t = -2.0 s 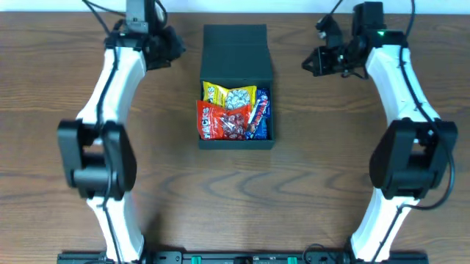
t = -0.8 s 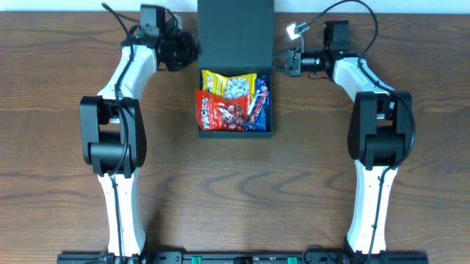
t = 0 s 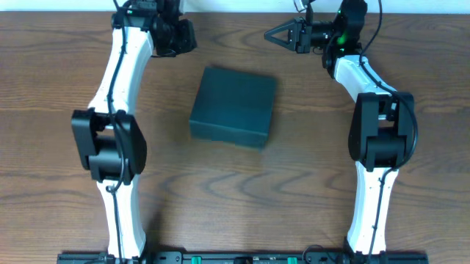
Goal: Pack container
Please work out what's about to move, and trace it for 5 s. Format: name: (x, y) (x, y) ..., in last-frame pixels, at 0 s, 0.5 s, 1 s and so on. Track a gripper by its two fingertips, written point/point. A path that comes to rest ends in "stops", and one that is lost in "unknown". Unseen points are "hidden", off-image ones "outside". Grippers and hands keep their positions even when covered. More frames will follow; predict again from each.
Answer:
left gripper: (195, 42)/(193, 47) (214, 66)/(211, 68) (227, 85)/(224, 88) (239, 104)/(236, 106) (246, 115)/(243, 117) (245, 115)/(242, 117) (242, 112)/(239, 114) (242, 113)/(239, 115) (242, 113)/(239, 116) (242, 112)/(239, 114) (244, 108)/(241, 110)
right gripper: (265, 37)/(265, 34) (283, 69)/(284, 66) (277, 100)/(278, 97) (265, 131)/(266, 128) (257, 144)/(259, 142) (261, 138)/(264, 136) (271, 139)/(274, 136) (265, 136)/(268, 133) (259, 133)/(262, 131) (262, 134)/(265, 132) (274, 140)/(277, 137)

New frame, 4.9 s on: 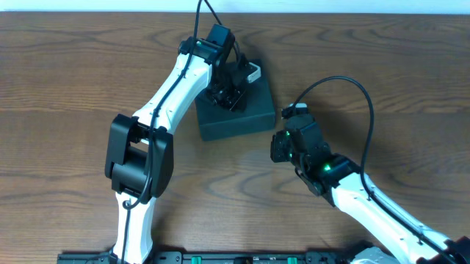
left gripper: (243, 109)/(240, 111) (248, 106)/(244, 109) (225, 92)/(222, 95) (196, 75)/(194, 79) (167, 59)/(165, 62) (183, 71)/(181, 74) (199, 84)/(198, 87) (188, 131)/(194, 137) (177, 178)/(190, 188) (174, 206)/(195, 214) (168, 197)/(198, 199)
right gripper: (275, 139)/(278, 136) (273, 144)/(276, 141) (282, 143)/(284, 140) (292, 140)/(294, 136) (303, 136)/(304, 133) (288, 126)/(289, 122) (274, 116)/(274, 112) (299, 163)/(296, 150) (323, 210)/(318, 188) (329, 242)/(321, 215) (316, 248)/(306, 222)

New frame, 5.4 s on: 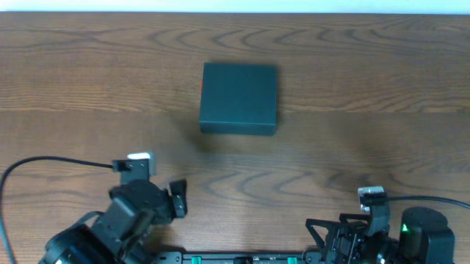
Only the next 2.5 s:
left gripper: (147, 180)/(184, 181) (108, 175)/(148, 169) (117, 176)/(159, 173) (124, 182)/(165, 180) stops
right gripper: (315, 247)/(306, 221) (315, 247)/(306, 221) (315, 247)/(306, 221) (315, 247)/(306, 221) (315, 226)/(323, 208) (315, 199)/(344, 192)

